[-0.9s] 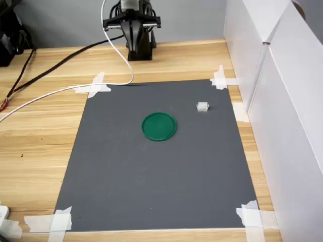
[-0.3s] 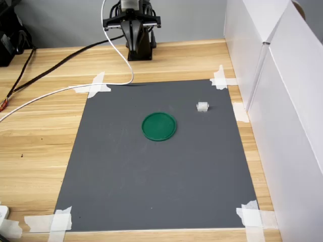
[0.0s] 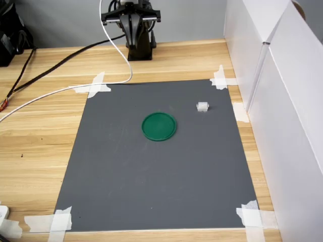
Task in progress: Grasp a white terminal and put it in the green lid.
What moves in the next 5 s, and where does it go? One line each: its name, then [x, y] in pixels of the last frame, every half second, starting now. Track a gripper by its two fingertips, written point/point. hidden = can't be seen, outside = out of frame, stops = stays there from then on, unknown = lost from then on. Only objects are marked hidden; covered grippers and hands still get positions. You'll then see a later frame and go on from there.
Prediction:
gripper: [135, 51]/[135, 51] [141, 34]/[141, 34] [145, 17]/[145, 17] [168, 25]/[168, 25] [179, 38]/[179, 38] [198, 40]/[198, 40] [199, 54]/[194, 61] [209, 55]/[195, 71] [210, 74]/[195, 92] [205, 90]/[191, 108] [207, 96]/[194, 114]

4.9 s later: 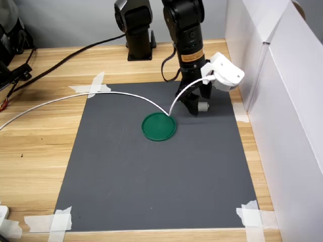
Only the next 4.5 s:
white terminal: [202, 106] [203, 106] [204, 105] [199, 100] [161, 111] [160, 116] [159, 120] [159, 121] stops
gripper: [207, 96]/[193, 114] [205, 101]/[198, 110] [201, 103]/[199, 105] [197, 97]/[195, 100] [161, 108]/[158, 111] [159, 113]/[157, 115] [160, 115]/[155, 121] [163, 107]/[151, 117] [148, 38]/[148, 38] outside

